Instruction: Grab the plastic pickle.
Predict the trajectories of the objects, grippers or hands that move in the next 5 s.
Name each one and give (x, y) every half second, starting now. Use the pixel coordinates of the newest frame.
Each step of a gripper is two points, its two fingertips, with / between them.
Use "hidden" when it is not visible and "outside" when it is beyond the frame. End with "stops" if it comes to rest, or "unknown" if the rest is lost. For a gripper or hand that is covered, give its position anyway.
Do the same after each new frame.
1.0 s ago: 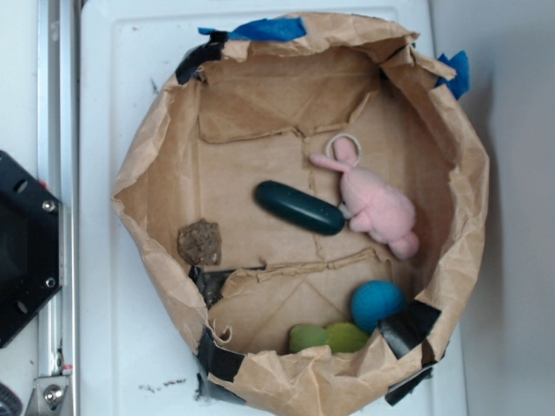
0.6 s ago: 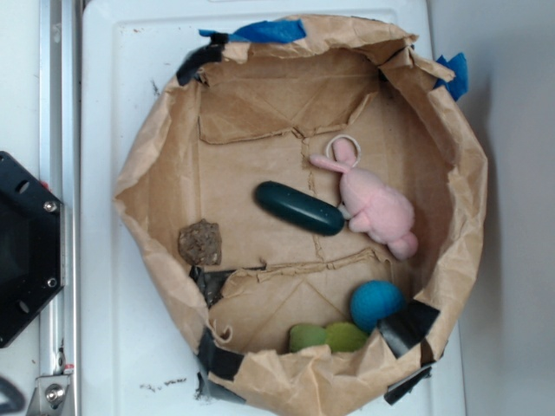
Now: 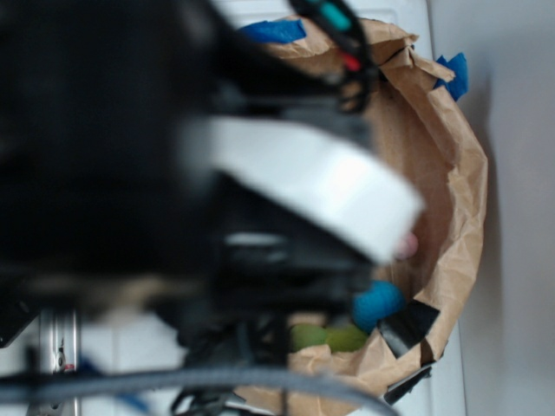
dark green plastic pickle: hidden hidden (299, 208) (299, 208) (293, 213) (294, 212) (292, 211) (292, 211) (287, 211) (272, 209) (259, 208)
pink plush bunny: (375, 203) (375, 203) (375, 203) (376, 203) (384, 201) (388, 202) stops
black robot gripper: (234, 282)/(260, 147) (278, 252)/(304, 164) (299, 234)/(327, 158) (297, 239)/(323, 170) (297, 242)/(319, 182) (302, 234)/(318, 190) (304, 230)/(313, 199) (304, 230)/(313, 199) (297, 230)/(307, 198) (285, 228)/(292, 192) (277, 229)/(280, 187)

